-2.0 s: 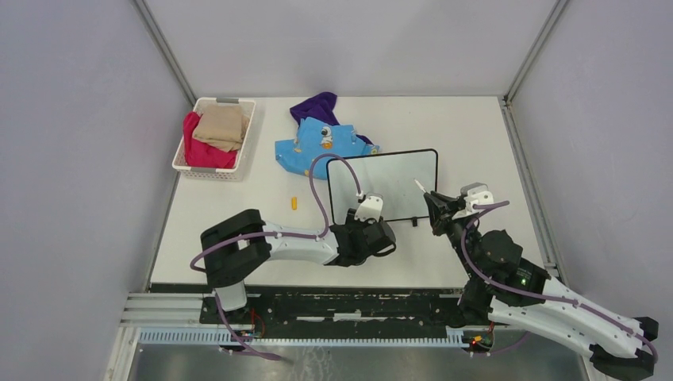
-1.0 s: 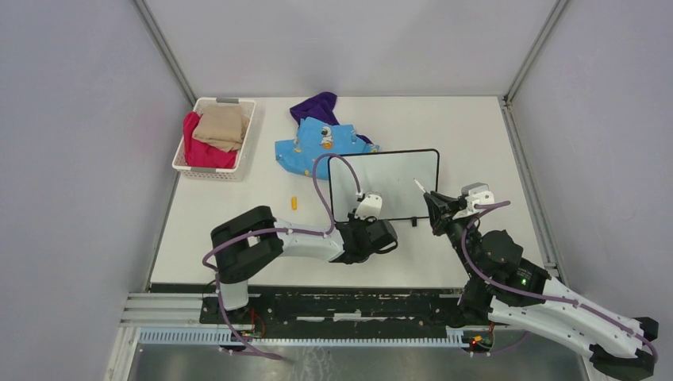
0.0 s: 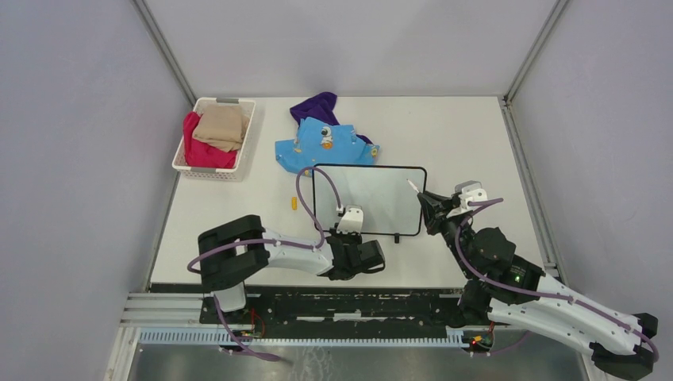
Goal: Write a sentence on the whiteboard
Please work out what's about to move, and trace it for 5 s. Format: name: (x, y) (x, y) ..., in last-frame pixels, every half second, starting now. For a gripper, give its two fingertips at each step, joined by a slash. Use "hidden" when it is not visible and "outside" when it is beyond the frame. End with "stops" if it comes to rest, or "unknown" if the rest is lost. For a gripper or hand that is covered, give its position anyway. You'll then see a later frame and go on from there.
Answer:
white marker pen: (419, 192) (419, 192) (418, 192) (417, 192) (425, 188) (429, 186) (429, 186) (424, 185) (395, 187) stops
robot's left gripper: (341, 240)/(345, 240) (344, 239)/(348, 240) (337, 245)/(359, 249) (360, 254)/(372, 260) (397, 259)/(397, 259) (404, 243)/(404, 243) (400, 243)/(400, 243) (370, 212)/(382, 218) (282, 160)/(306, 158) (253, 150)/(287, 147) (258, 148)/(291, 145)
robot's right gripper: (420, 192)/(422, 191) (421, 192)/(423, 191) (419, 193)/(422, 192) (419, 192)/(421, 191) (428, 187)/(430, 186) (431, 186)/(434, 185) (431, 186)/(434, 185) (425, 185)/(427, 184) (392, 187)/(394, 186) stops

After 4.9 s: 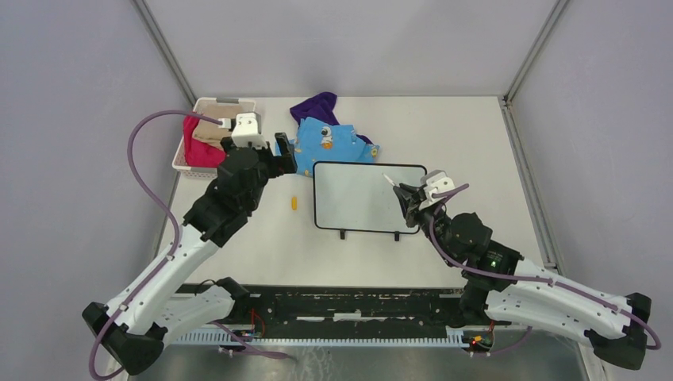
white marker pen: (395, 186) (393, 188) (391, 188) (389, 190) (387, 190) (386, 192) (385, 194) (376, 196) (366, 201) (357, 204) (349, 203)
robot's left gripper: (258, 147)/(291, 144) (256, 146)/(285, 139) (291, 170)/(313, 172) (307, 182)/(322, 183) (324, 197)/(338, 199) (320, 199)/(334, 202) (319, 200)/(332, 201) (308, 190)/(322, 190) (318, 189)/(327, 190) (322, 189)/(327, 191) (324, 191)/(327, 192)
robot's right gripper: (396, 185)/(398, 184) (393, 186)/(395, 184) (392, 188)/(394, 187) (390, 190)/(392, 189) (389, 190)/(391, 189) (388, 192)/(391, 190) (388, 193)/(391, 191) (371, 198)/(373, 196) (365, 199)/(367, 198) (357, 202)/(359, 200) (348, 200)/(350, 198)

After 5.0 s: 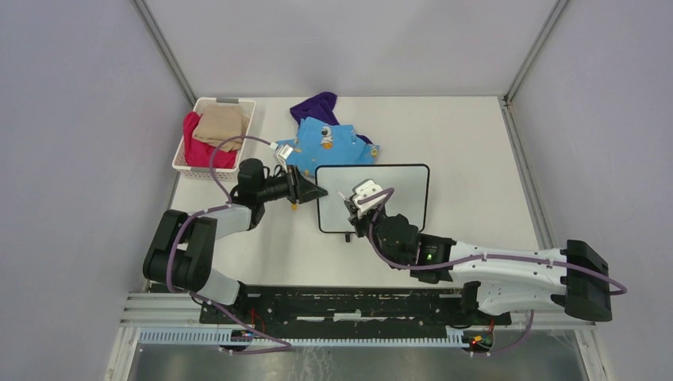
white marker pen: (348, 203) (345, 199) (346, 193) (344, 192) (344, 191) (346, 193) (349, 195) (348, 191) (350, 189) (351, 190) (345, 200)
robot's right gripper: (347, 199)/(349, 198) (345, 194)/(347, 192) (346, 189)/(348, 188) (344, 187)/(346, 186) (344, 187)/(346, 186) (344, 187)/(347, 186) (349, 193)/(352, 192) (349, 187)/(351, 186) (352, 183)/(355, 183) (352, 187)/(355, 186) (348, 196)/(350, 195)

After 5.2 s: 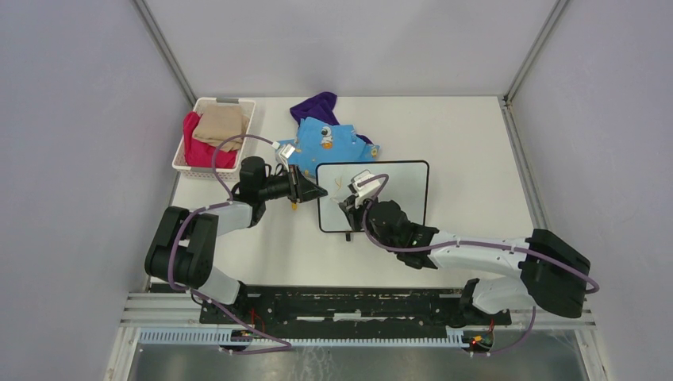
white marker pen: (343, 205) (355, 192) (356, 193) (356, 195) (358, 196) (358, 193) (357, 192) (360, 190) (363, 189) (364, 193) (368, 197)
robot's right gripper: (343, 201)/(344, 200) (356, 188)/(358, 187) (356, 190)/(358, 189) (355, 191)/(357, 190) (360, 193)/(362, 192) (360, 189)/(362, 188) (356, 190)/(358, 189) (363, 185)/(365, 184) (363, 186)/(365, 185) (363, 189)/(365, 188) (371, 196)/(373, 195)

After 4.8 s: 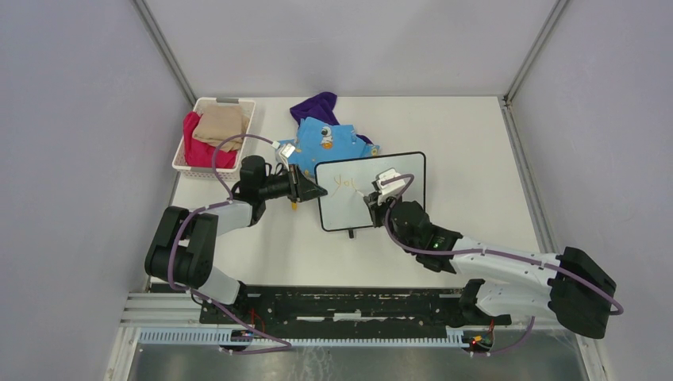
white marker pen: (366, 198) (373, 196) (374, 188) (375, 182) (383, 181) (391, 181) (390, 184) (387, 186) (390, 188) (399, 185) (399, 184)
robot's right gripper: (367, 195)/(369, 194) (375, 194)/(377, 193) (375, 184)/(377, 183) (374, 179)/(376, 178) (386, 177)/(388, 177) (392, 178)/(394, 177) (391, 178)/(394, 178) (386, 180)/(389, 179) (393, 185)/(395, 184) (400, 182)/(402, 181) (399, 181)/(401, 180)

